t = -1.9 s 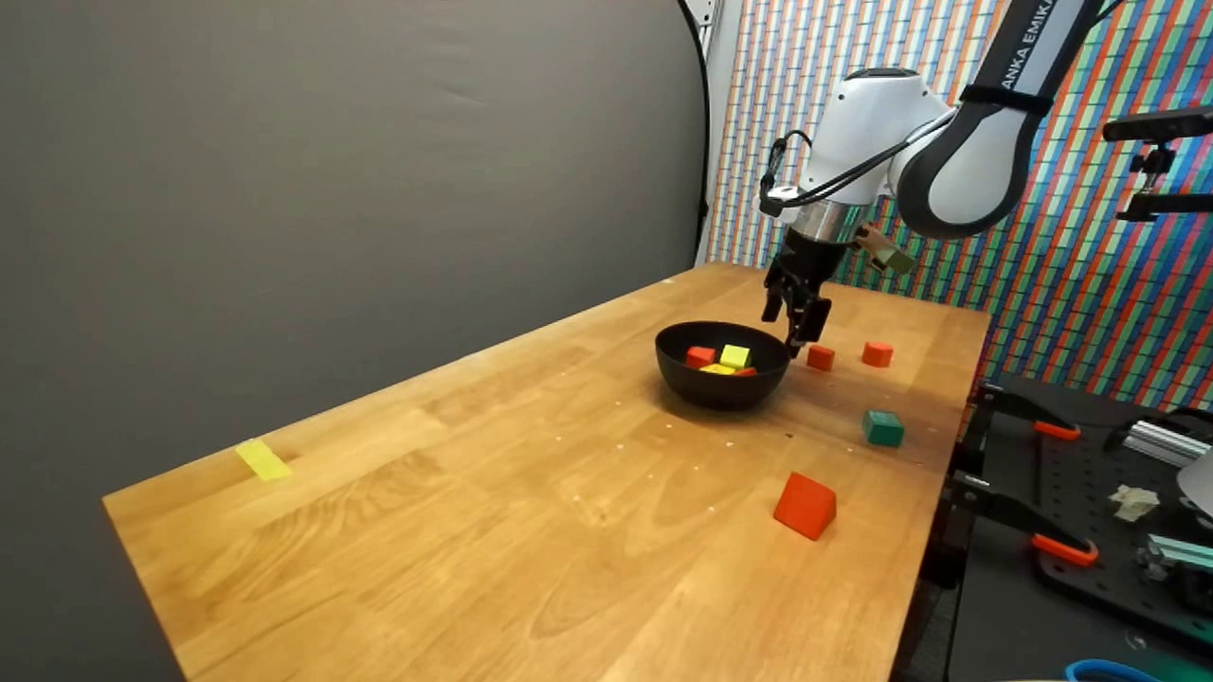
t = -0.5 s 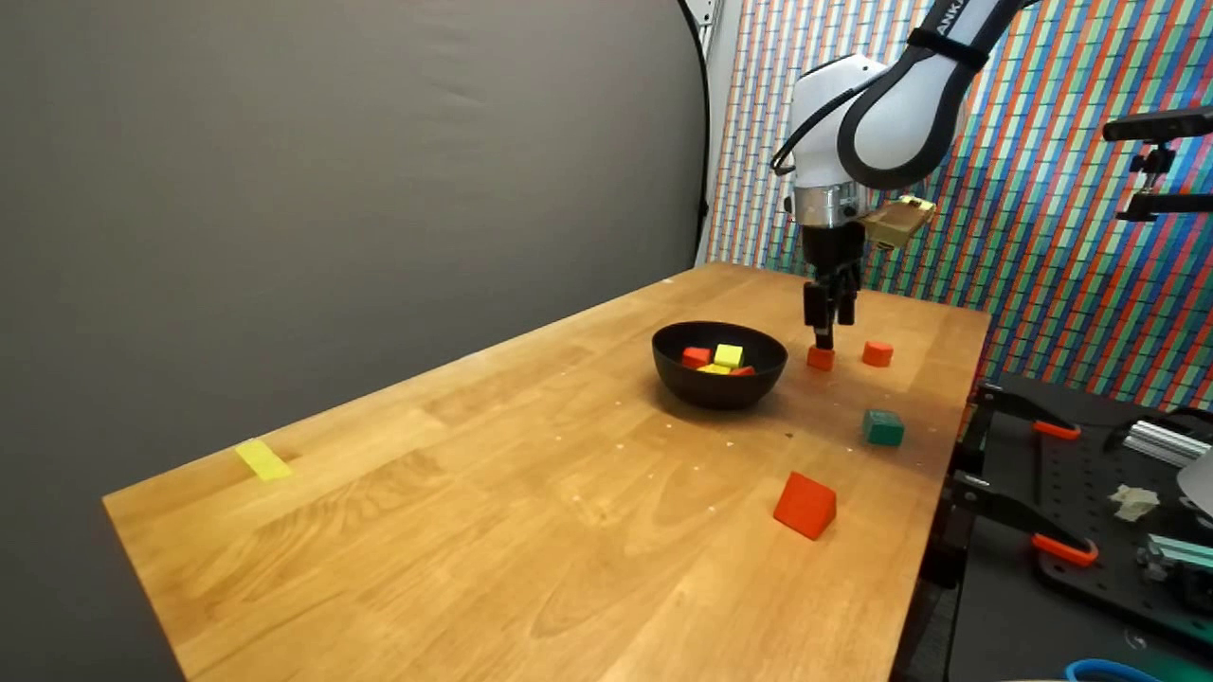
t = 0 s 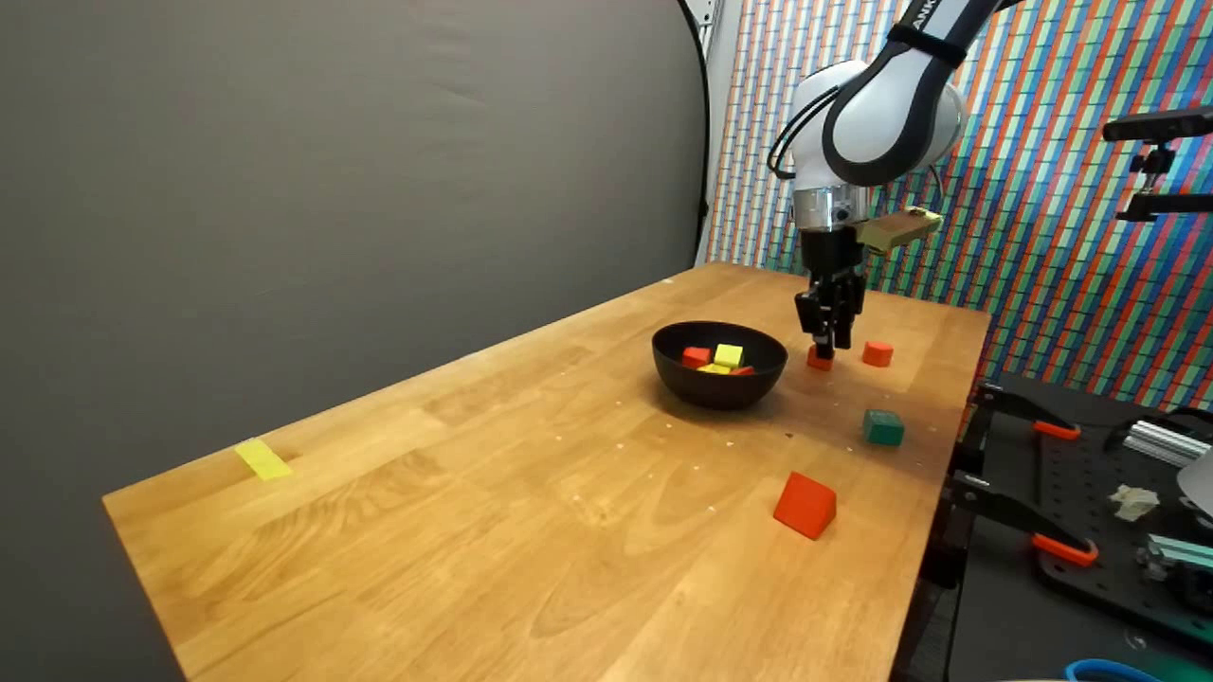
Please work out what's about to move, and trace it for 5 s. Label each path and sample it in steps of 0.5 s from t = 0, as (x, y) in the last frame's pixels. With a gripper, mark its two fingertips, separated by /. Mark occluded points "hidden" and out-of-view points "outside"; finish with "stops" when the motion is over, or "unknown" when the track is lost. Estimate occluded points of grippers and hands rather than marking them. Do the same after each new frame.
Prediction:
small orange block: (819, 356) (817, 357) (815, 358) (807, 356) (753, 327) (706, 361) (697, 369) stops
gripper: (842, 348)/(825, 359) (844, 344)/(817, 361) (821, 367)/(792, 380) (805, 365)/(793, 369) (748, 331)/(735, 333) (694, 319)/(675, 320) (708, 306)/(666, 306) (731, 298)/(673, 294) (745, 313)/(689, 313) (743, 340)/(693, 341) (713, 340)/(688, 339)

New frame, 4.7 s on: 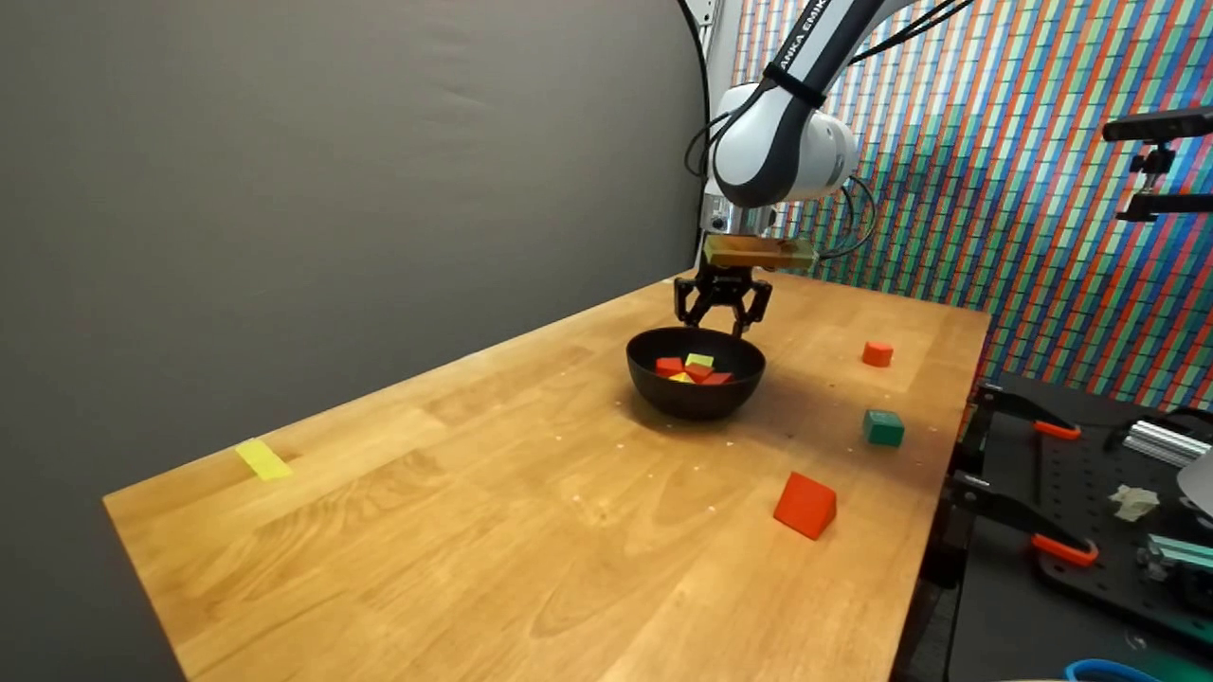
green cube: hidden hidden (696, 280) (696, 356) stops
gripper: (734, 346)/(694, 347) (706, 322)/(681, 319) (708, 268)/(680, 266) (718, 310)/(681, 308) (758, 292)/(700, 300) (859, 279)/(792, 293) (852, 279)/(797, 299) (834, 287)/(793, 299) (855, 314)/(825, 332) (882, 352)/(875, 370) (894, 389)/(889, 413)

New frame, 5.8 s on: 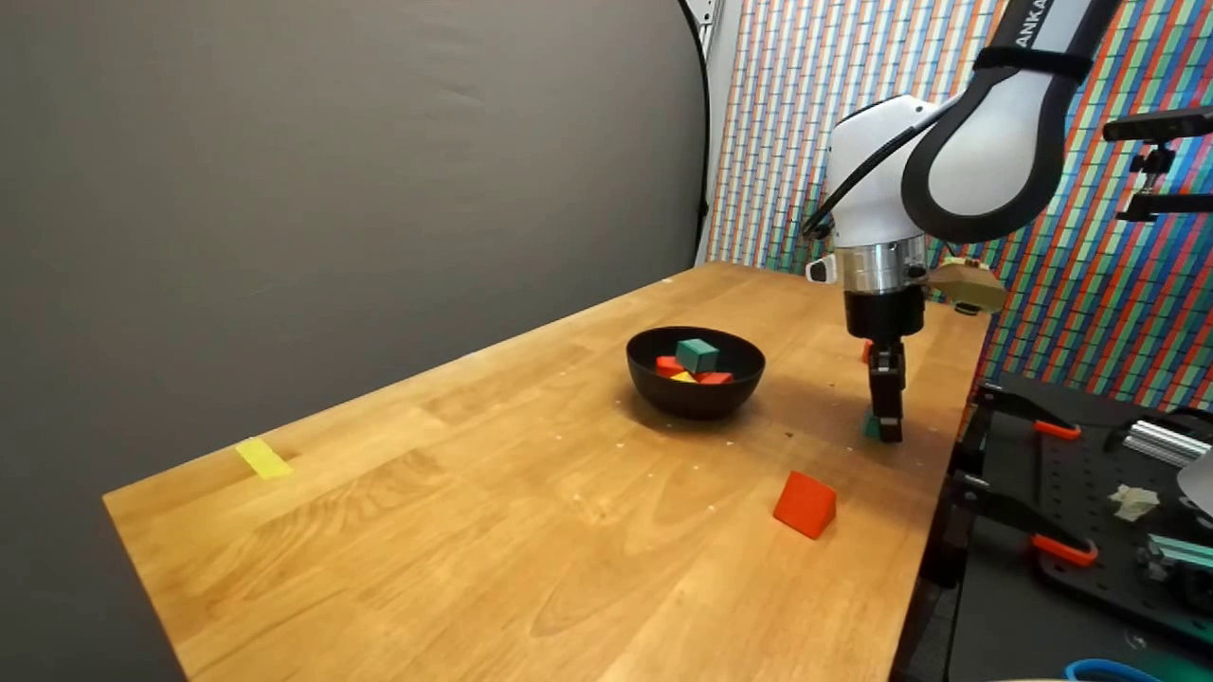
green cube: (881, 426) (836, 366) (774, 311) (739, 330) (737, 369) stops
gripper: (891, 420)/(891, 441) (845, 373)/(843, 388) (773, 290)/(769, 304) (733, 296)/(721, 310) (762, 264)/(734, 283) (774, 263)/(745, 281) (836, 310)/(800, 320) (863, 360)/(821, 362) (860, 323)/(818, 321) (886, 304)/(842, 304) (895, 334)/(849, 335)

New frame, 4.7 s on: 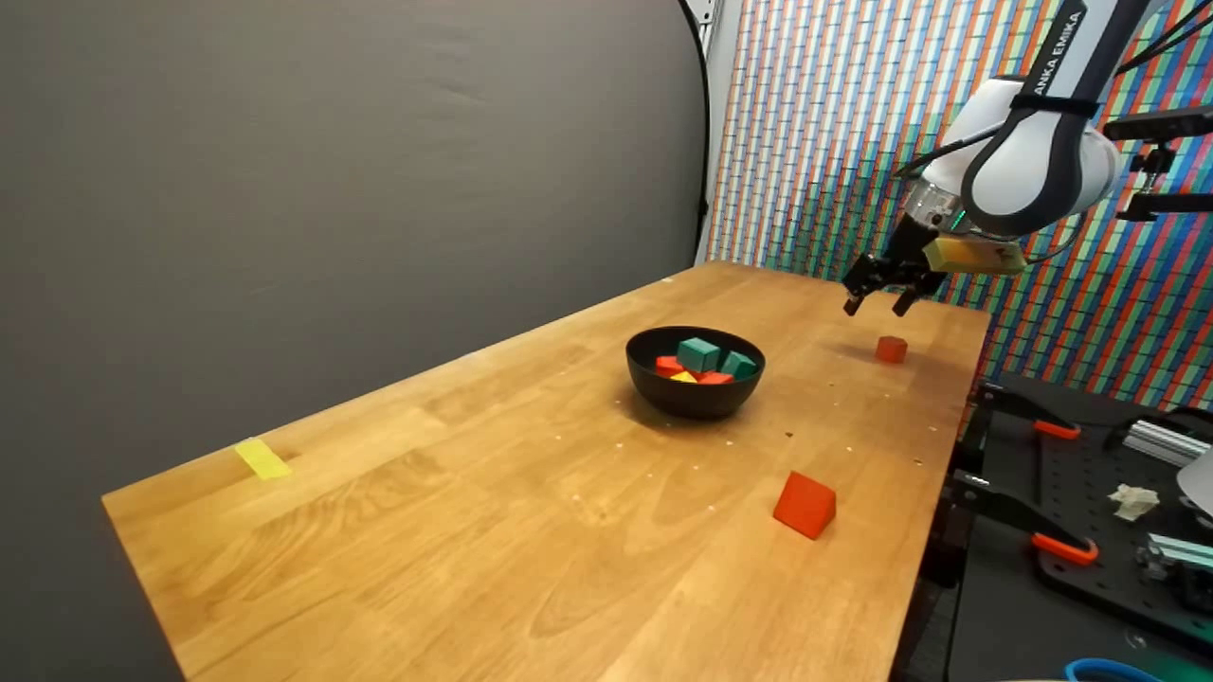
orange cylinder block: (891, 349) (882, 343) (873, 337) (858, 325) (767, 261) (698, 256) (668, 348) (661, 377) stops
gripper: (893, 314)/(848, 314) (900, 342)/(854, 342) (900, 353)/(876, 353) (851, 329)/(836, 329) (758, 255)/(745, 254) (677, 251)/(665, 247) (675, 293)/(651, 287) (709, 307)/(675, 305) (780, 383)/(763, 413) (796, 409)/(778, 441) (836, 465)/(817, 502)

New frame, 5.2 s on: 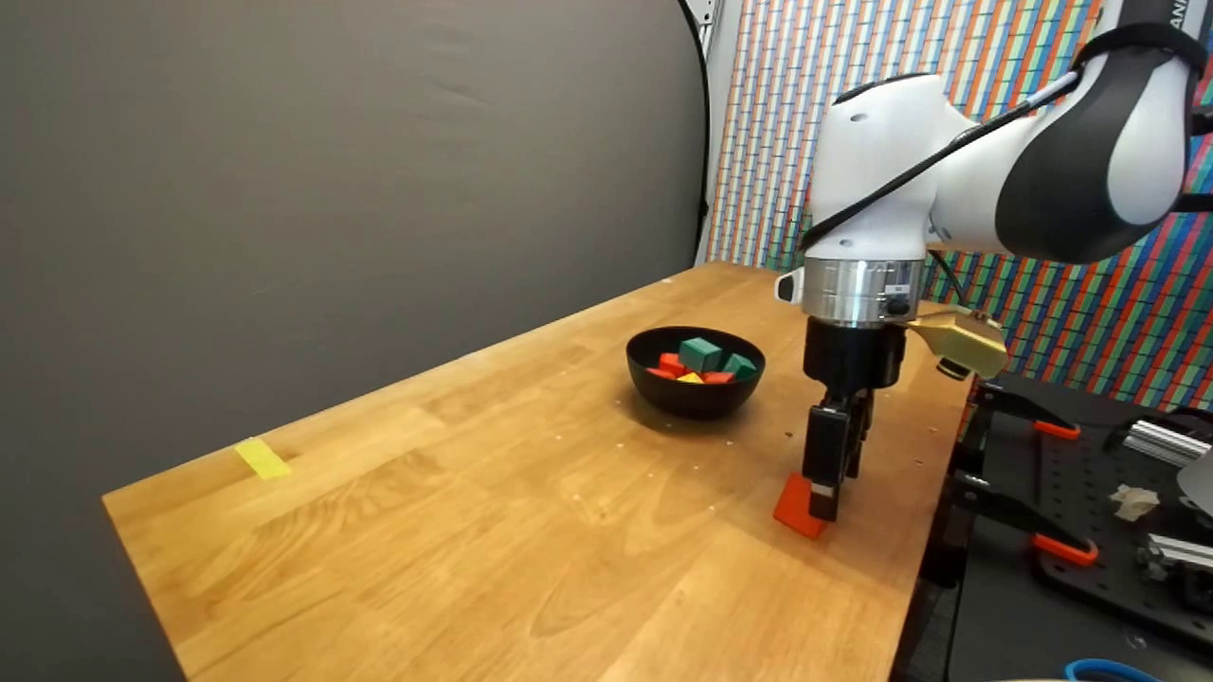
red triangular block: (806, 504) (804, 504) (787, 504) (771, 487) stops
gripper: (841, 477)/(822, 517) (823, 513)/(811, 539) (807, 523)/(804, 534) (782, 497)/(780, 503) (766, 441)/(769, 475) (777, 429)/(763, 468) (817, 466)/(774, 498) (834, 486)/(773, 512) (752, 450)/(682, 459) (758, 473)/(679, 481) (772, 480)/(692, 488)

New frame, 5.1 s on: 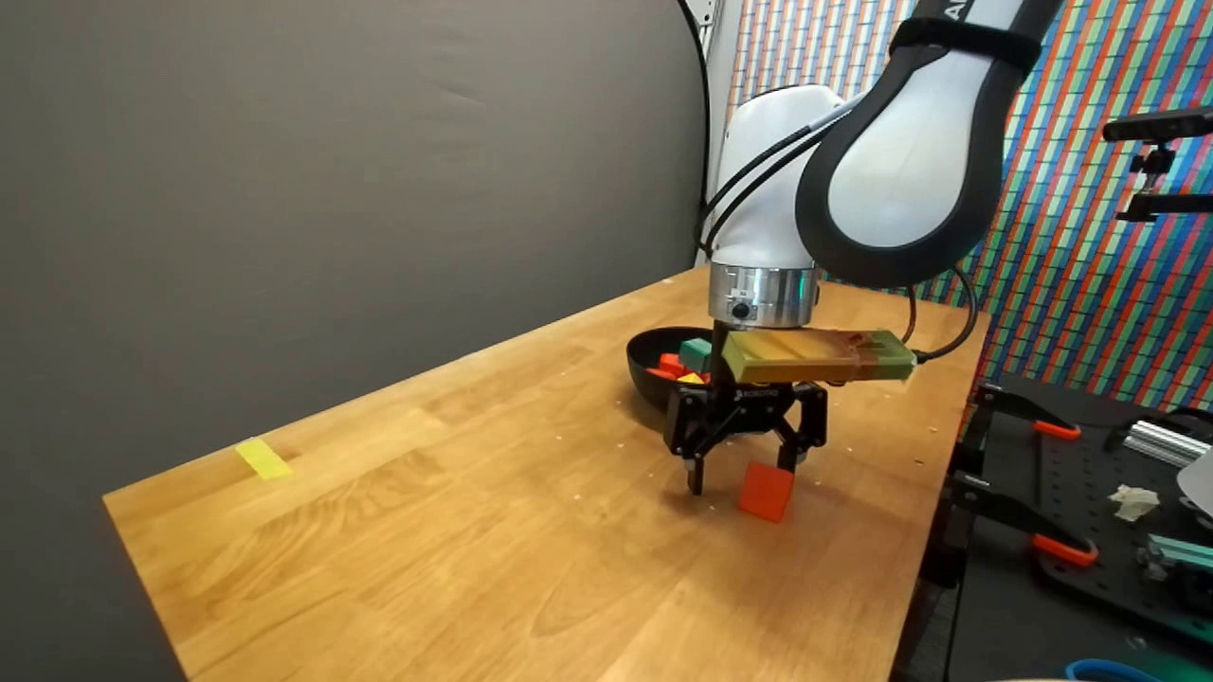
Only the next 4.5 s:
red triangular block: (766, 491) (760, 493) (739, 494) (743, 503) stops
gripper: (779, 484)/(697, 492) (781, 488)/(696, 491) (760, 491)/(703, 492) (747, 494)/(727, 495) (775, 502)/(705, 505) (792, 516)/(699, 517) (800, 557)/(714, 555) (794, 545)/(691, 535) (795, 547)/(693, 532) (863, 578)/(762, 565)

